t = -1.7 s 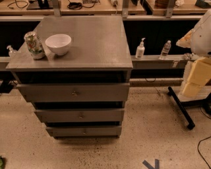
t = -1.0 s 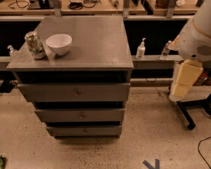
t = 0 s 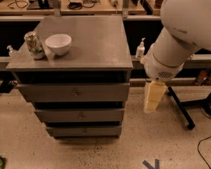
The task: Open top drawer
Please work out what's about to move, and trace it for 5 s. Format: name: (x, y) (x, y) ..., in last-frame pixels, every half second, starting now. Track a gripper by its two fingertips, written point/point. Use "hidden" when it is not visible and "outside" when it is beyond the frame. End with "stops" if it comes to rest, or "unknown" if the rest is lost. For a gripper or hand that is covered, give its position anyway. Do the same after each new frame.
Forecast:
robot gripper with yellow fingers: (141, 61)/(148, 111) (126, 70)/(135, 120) (112, 79)/(122, 129) (104, 79)/(112, 125) (97, 78)/(103, 120) (89, 78)/(94, 116) (86, 78)/(91, 114) (86, 79)/(91, 113) (86, 80)/(92, 110) (85, 82)/(89, 105) (84, 84)/(88, 107)

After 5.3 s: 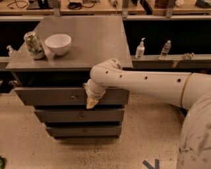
robot gripper with yellow fingers: (84, 84)/(88, 108) (83, 85)/(89, 109) (83, 85)/(89, 110) (83, 85)/(91, 113) (82, 86)/(91, 119) (83, 86)/(93, 122) (88, 82)/(98, 120) (88, 80)/(96, 113) (87, 81)/(94, 110) (87, 83)/(93, 109) (88, 85)/(93, 109)

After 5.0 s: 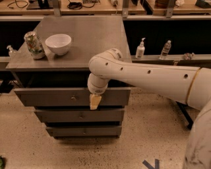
grey top drawer: (73, 90) (73, 91) (72, 94) (72, 96) (72, 98) (71, 100) stops
robot gripper with yellow fingers: (88, 85)/(93, 109) (88, 89)/(93, 113) (87, 94)/(93, 121) (85, 98)/(92, 123) (84, 101)/(92, 126) (84, 103)/(92, 129) (84, 103)/(94, 133) (83, 102)/(93, 133) (80, 101)/(89, 128) (78, 102)/(87, 125) (78, 105)/(86, 128)

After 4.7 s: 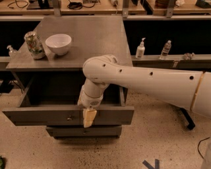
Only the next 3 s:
grey top drawer: (71, 100) (71, 100) (70, 103) (70, 106) stops
robot gripper with yellow fingers: (78, 104)/(86, 127) (78, 105)/(86, 128) (79, 112)/(87, 135) (80, 120)/(89, 144) (84, 115)/(94, 143) (90, 102)/(100, 138) (96, 88)/(105, 133)

